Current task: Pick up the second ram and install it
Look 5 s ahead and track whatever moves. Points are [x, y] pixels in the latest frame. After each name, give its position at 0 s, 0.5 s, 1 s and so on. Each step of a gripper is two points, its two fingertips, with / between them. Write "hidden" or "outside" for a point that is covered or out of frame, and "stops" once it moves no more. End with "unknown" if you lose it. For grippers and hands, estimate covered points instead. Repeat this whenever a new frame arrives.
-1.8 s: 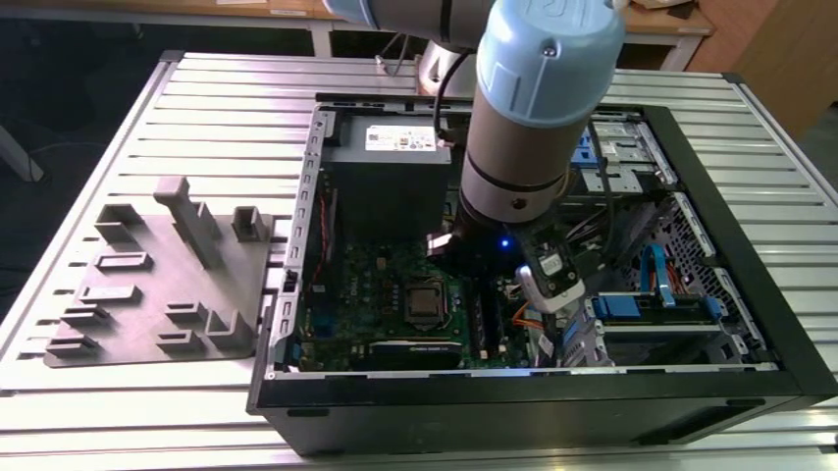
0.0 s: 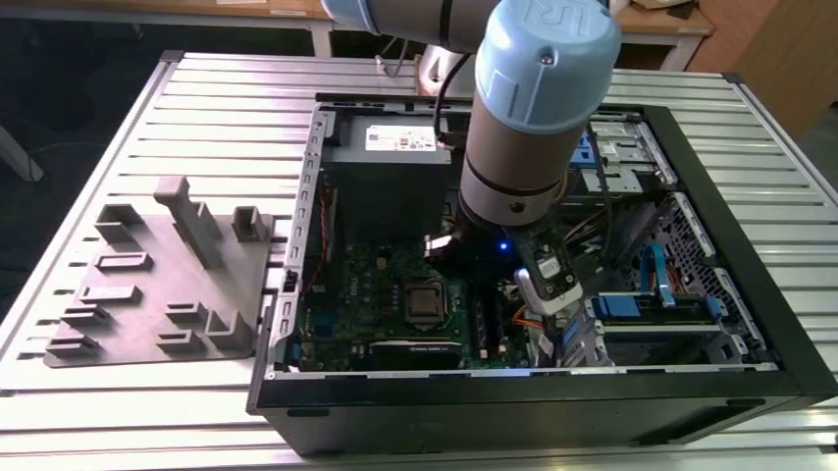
gripper: [485, 296]/[478, 296] [487, 294]/[476, 294] [489, 287]/[478, 287] [491, 282]/[480, 281] [491, 281]/[480, 281] [486, 281]/[484, 281] [485, 281]/[485, 281] [485, 281]/[485, 281] [485, 281]/[485, 281] [485, 278]/[485, 278] [484, 271]/[484, 271]

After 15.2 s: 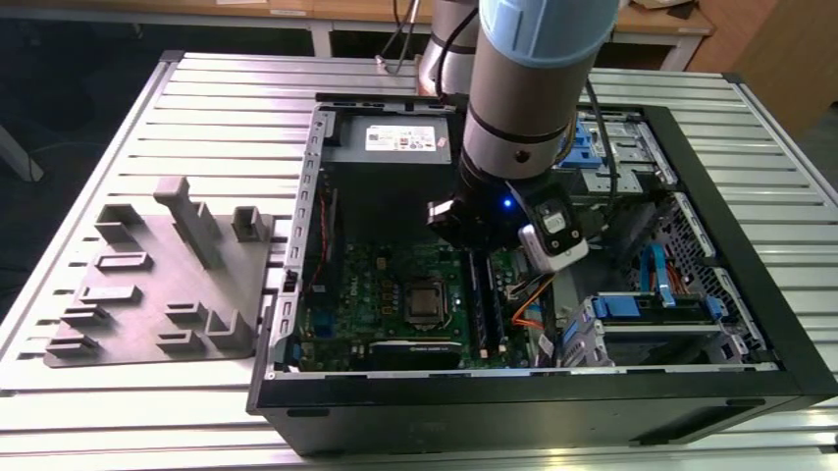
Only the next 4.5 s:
gripper: [483, 267]/[483, 267] [484, 273]/[484, 273] [484, 279]/[484, 279] [485, 285]/[485, 285] [486, 291]/[486, 291] [486, 296]/[486, 296] [486, 301]/[486, 301] [487, 307]/[487, 307] [488, 313]/[488, 313] [489, 317]/[489, 317]

